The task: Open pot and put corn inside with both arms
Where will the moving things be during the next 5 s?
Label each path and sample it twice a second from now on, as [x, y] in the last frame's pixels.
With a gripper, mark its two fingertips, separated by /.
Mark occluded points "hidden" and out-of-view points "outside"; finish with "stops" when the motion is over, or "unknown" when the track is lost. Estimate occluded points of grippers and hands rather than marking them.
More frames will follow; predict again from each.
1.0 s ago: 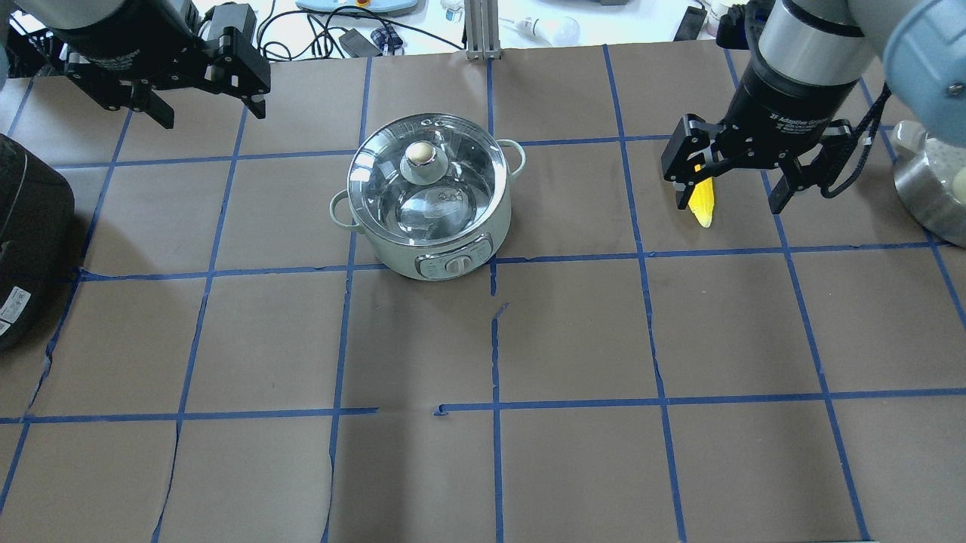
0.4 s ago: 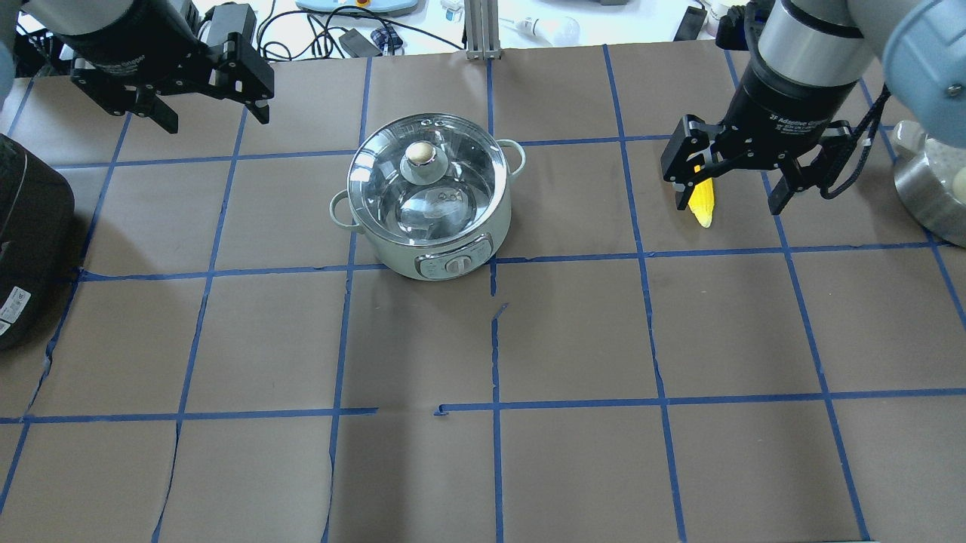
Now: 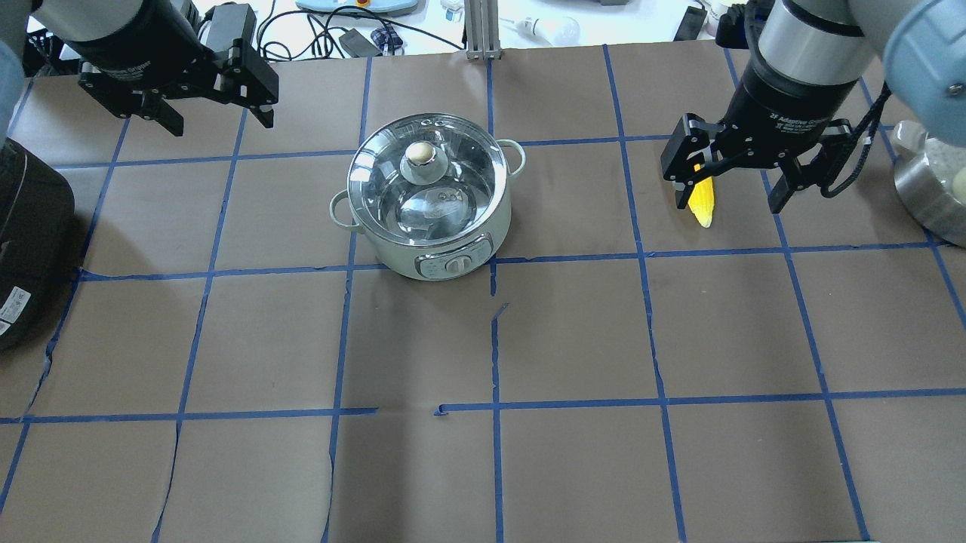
glass pot lid: [427, 178] [427, 178] [427, 178] [427, 178] [427, 178] [427, 178] [411, 158] [310, 142] [198, 192] [206, 235] [215, 246]
yellow corn cob: [696, 178] [696, 178] [696, 178] [696, 178] [696, 178] [696, 178] [696, 178] [696, 178] [701, 166] [660, 131] [567, 137]
robot's left gripper: [185, 129]/[268, 121] [260, 114]/[332, 95] [363, 140]/[428, 124] [383, 152]/[442, 140] [392, 161]/[446, 150] [399, 165]/[444, 157] [404, 150]/[435, 144] [291, 111]/[324, 103] [160, 176]/[190, 172] [186, 228]/[213, 225] [192, 234]/[219, 232]
robot's right gripper: [682, 203]/[767, 207] [680, 201]/[765, 206] [683, 190]/[770, 195] [690, 170]/[772, 177] [682, 139]/[748, 143] [679, 157]/[734, 158] [681, 172]/[732, 173] [676, 182]/[725, 183] [688, 176]/[711, 176] [664, 131]/[689, 132] [530, 139]/[551, 142]

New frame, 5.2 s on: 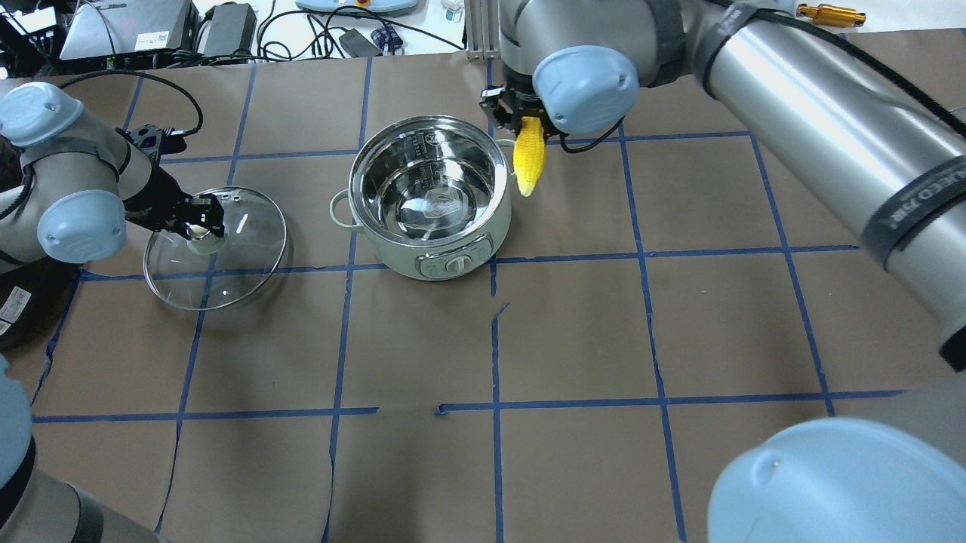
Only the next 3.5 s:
yellow corn cob: [528, 145] [446, 196] [431, 203] [425, 205] [433, 201] stops
robot's left gripper: [192, 235]/[221, 232] [172, 221]/[220, 215] [165, 186]/[225, 172] [199, 178]/[267, 162] [208, 205]/[282, 183] [214, 202]/[290, 181] [205, 184]/[284, 160] [201, 164]/[283, 143]
robot's right gripper: [490, 159]/[511, 162] [443, 193]/[463, 197] [425, 207]/[443, 210] [404, 200]/[448, 207] [404, 167]/[462, 177] [508, 129]/[573, 134] [614, 139]/[688, 140] [671, 145]/[752, 147]

